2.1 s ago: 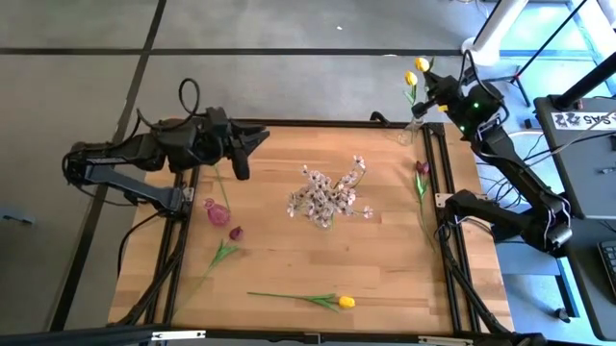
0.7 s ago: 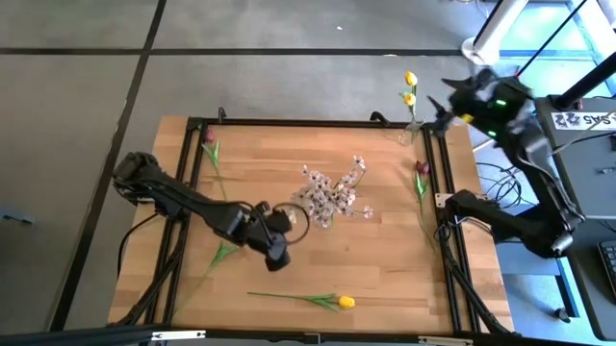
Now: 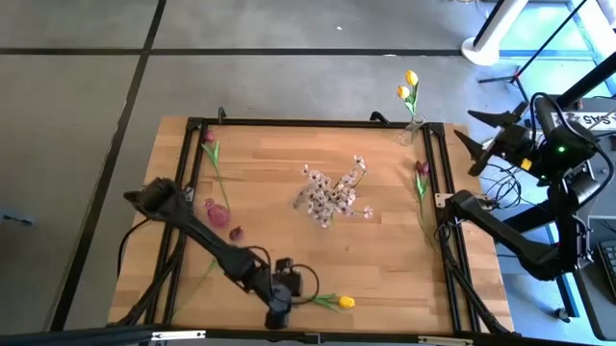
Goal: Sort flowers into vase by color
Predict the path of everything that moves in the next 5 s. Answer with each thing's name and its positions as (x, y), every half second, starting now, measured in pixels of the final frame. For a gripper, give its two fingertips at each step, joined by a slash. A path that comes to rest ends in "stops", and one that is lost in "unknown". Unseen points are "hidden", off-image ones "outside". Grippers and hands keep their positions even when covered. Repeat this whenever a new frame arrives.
yellow tulip: (308, 300) (309, 300) (307, 296) (296, 274) (264, 220) (253, 143) (267, 77) (285, 63) (296, 72) (300, 74) (306, 67)
robot's left gripper: (300, 293)/(299, 306) (316, 292)/(316, 304) (313, 293)/(313, 295) (297, 274)/(297, 274) (260, 222)/(260, 222) (242, 133)/(242, 133) (277, 77)/(277, 77) (284, 61)/(284, 61) (291, 72)/(291, 72) (296, 82)/(296, 82) (277, 79)/(281, 88)
robot's right gripper: (453, 129)/(466, 112) (453, 133)/(466, 117) (454, 132)/(467, 116) (460, 120)/(474, 103) (453, 105)/(464, 85) (438, 90)/(446, 69) (402, 76)/(407, 54) (348, 71)/(349, 48) (309, 71)/(311, 49) (299, 70)/(298, 63) (306, 59)/(306, 58)

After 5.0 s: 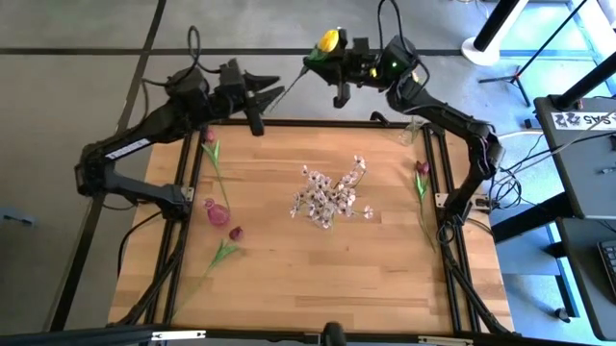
yellow tulip: (306, 67) (378, 74) (421, 94) (419, 101) (417, 108) (415, 114) stops
purple tulip: (211, 266) (211, 266) (211, 266) (211, 266) (211, 266) (211, 266) (211, 266) (211, 266) (212, 266) (218, 263) (237, 217)
robot's left gripper: (277, 79)/(281, 88) (238, 96)/(243, 104) (249, 104)/(254, 112) (252, 125)/(257, 133) (255, 156)/(260, 164) (244, 208)/(250, 215) (220, 255)/(227, 260) (194, 273)/(203, 279) (208, 258)/(217, 262) (223, 260)/(225, 262) (265, 232)/(265, 233)
robot's right gripper: (306, 59)/(306, 58) (370, 60)/(370, 60) (423, 79)/(423, 78) (421, 84)/(422, 84) (416, 98)/(424, 89) (422, 93)/(433, 77) (425, 82)/(437, 63) (423, 95)/(435, 74) (428, 99)/(441, 79) (428, 106)/(440, 87) (432, 104)/(445, 86)

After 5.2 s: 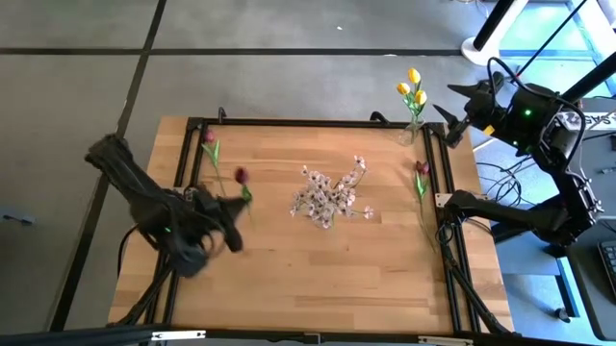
purple tulip: (246, 194) (202, 149) (203, 160) (207, 172) (209, 186) (207, 199) (211, 197) stops
robot's left gripper: (250, 197)/(250, 198) (207, 150)/(207, 150) (207, 162)/(207, 162) (214, 178)/(214, 179) (210, 185)/(211, 188) (194, 197)/(194, 203) (186, 147)/(186, 150) (188, 122)/(189, 126) (213, 151)/(216, 157) (213, 145)/(217, 150) (211, 143)/(214, 148)
robot's right gripper: (434, 105)/(448, 87) (445, 113)/(459, 96) (461, 122)/(476, 107) (464, 121)/(480, 106) (464, 121)/(480, 106) (452, 130)/(465, 114) (418, 164)/(429, 153) (416, 175)/(425, 170) (422, 187)/(428, 185) (423, 185)/(424, 185) (408, 183)/(409, 183)

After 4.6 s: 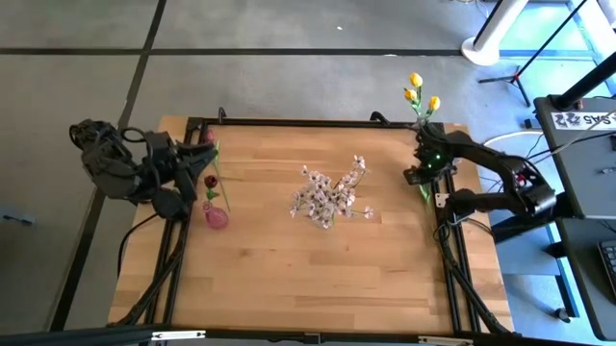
purple tulip: (428, 202) (414, 204) (381, 142) (354, 85) (320, 94) (312, 99) (280, 96) (222, 108) (189, 126) (180, 136) (190, 149)
robot's left gripper: (214, 145)/(217, 151) (210, 142)/(213, 147) (212, 136)/(216, 142) (254, 112)/(259, 123) (302, 101)/(306, 114) (315, 104)/(319, 115) (307, 105)/(307, 106) (225, 119)/(225, 119) (187, 106)/(187, 106) (181, 131)/(181, 131) (197, 153)/(197, 153)
robot's right gripper: (421, 184)/(422, 184) (403, 185)/(404, 185) (372, 144)/(372, 144) (353, 79)/(353, 79) (316, 94)/(316, 94) (312, 104)/(312, 104) (310, 116)/(310, 106) (407, 104)/(414, 83) (431, 112)/(438, 96) (424, 115)/(431, 100) (424, 116)/(431, 101)

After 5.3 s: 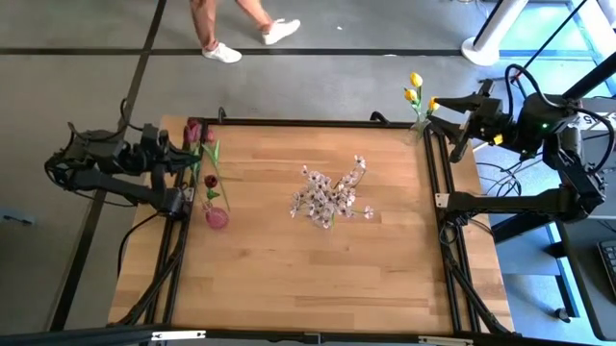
purple tulip: (194, 157) (198, 159) (201, 162) (202, 170) (201, 180) (200, 189) (203, 194) stops
robot's left gripper: (201, 158)/(201, 158) (195, 154)/(195, 155) (199, 155)/(199, 155) (208, 163)/(208, 163) (204, 173)/(205, 178) (191, 181)/(194, 189) (178, 183)/(180, 189) (173, 119)/(180, 120) (216, 121)/(224, 122) (210, 129)/(218, 129) (207, 150)/(216, 148)
robot's right gripper: (424, 116)/(431, 101) (425, 114)/(432, 99) (419, 115)/(426, 100) (419, 115)/(426, 101) (419, 114)/(427, 100) (420, 113)/(427, 99) (420, 113)/(427, 99) (416, 113)/(424, 98) (398, 116)/(405, 101) (395, 125)/(400, 110) (394, 130)/(400, 106)

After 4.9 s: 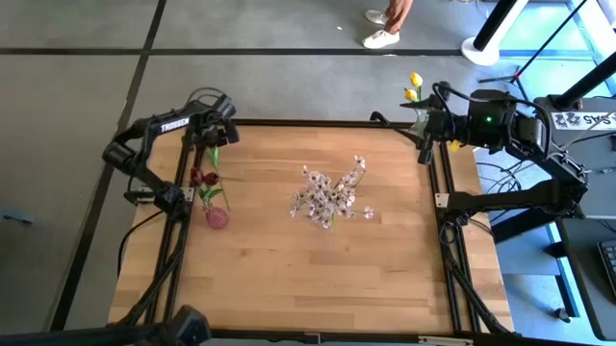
purple tulip: (216, 166) (216, 166) (217, 167) (228, 134) (191, 138) (165, 147) (180, 163) (192, 175) (196, 185) (197, 193) (195, 195)
robot's left gripper: (208, 149)/(217, 146) (205, 155)/(212, 151) (215, 157)/(216, 156) (225, 119)/(226, 119) (194, 120)/(194, 120) (162, 136)/(162, 136) (177, 154)/(177, 154) (189, 162)/(189, 162) (198, 177)/(198, 179) (186, 177)/(184, 186) (178, 190)/(176, 199)
robot's right gripper: (394, 129)/(400, 107) (404, 128)/(411, 105) (419, 121)/(429, 98) (418, 113)/(429, 89) (413, 109)/(425, 85) (404, 114)/(415, 90) (393, 114)/(403, 91) (393, 111)/(404, 89) (394, 107)/(405, 85) stops

